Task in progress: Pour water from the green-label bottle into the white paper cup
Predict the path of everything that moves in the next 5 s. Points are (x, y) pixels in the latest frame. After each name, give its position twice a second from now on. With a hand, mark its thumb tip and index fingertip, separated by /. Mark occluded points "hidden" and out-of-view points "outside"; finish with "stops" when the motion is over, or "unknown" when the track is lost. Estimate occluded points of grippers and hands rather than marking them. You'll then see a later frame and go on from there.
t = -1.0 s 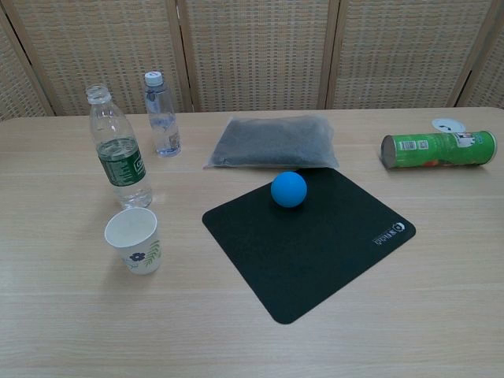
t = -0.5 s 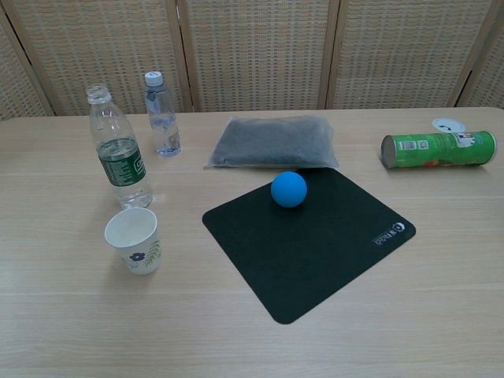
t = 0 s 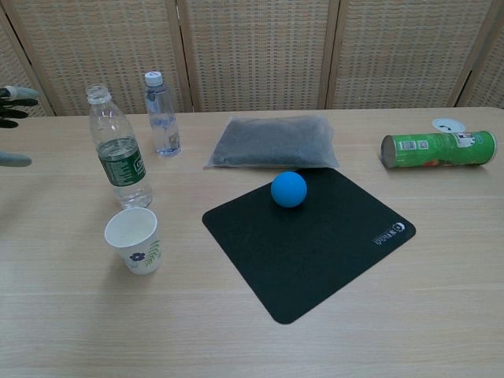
green-label water bottle: (120, 153) (120, 153) (120, 153) (120, 147) (63, 124) (12, 152) (31, 174) (51, 186) (57, 191) (66, 193) (72, 193)
five-fingered robot hand: (31, 161)/(39, 94) (109, 152)/(104, 102) (138, 153)/(134, 115) (139, 143)/(142, 133) (85, 129)/(93, 119) (27, 173)/(43, 159) (44, 200)/(60, 184) (61, 210)/(79, 194) (63, 214)/(84, 195) (68, 214)/(91, 193) (74, 214)/(98, 192)

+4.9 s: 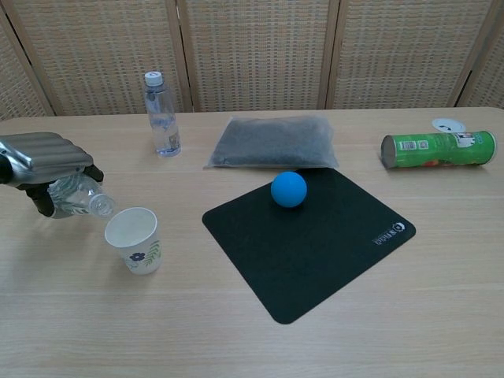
green-label water bottle: (72, 193) (72, 192) (76, 176) (80, 143) (95, 128) (111, 145) (119, 153) stops
five-fingered robot hand: (74, 214)/(98, 192) (74, 213)/(98, 191) (85, 201)/(103, 181) (98, 159)/(109, 144) (116, 127)/(121, 117) (130, 137)/(132, 128) (139, 142)/(131, 118) (138, 136)/(128, 103) (94, 130)/(99, 83) outside outside

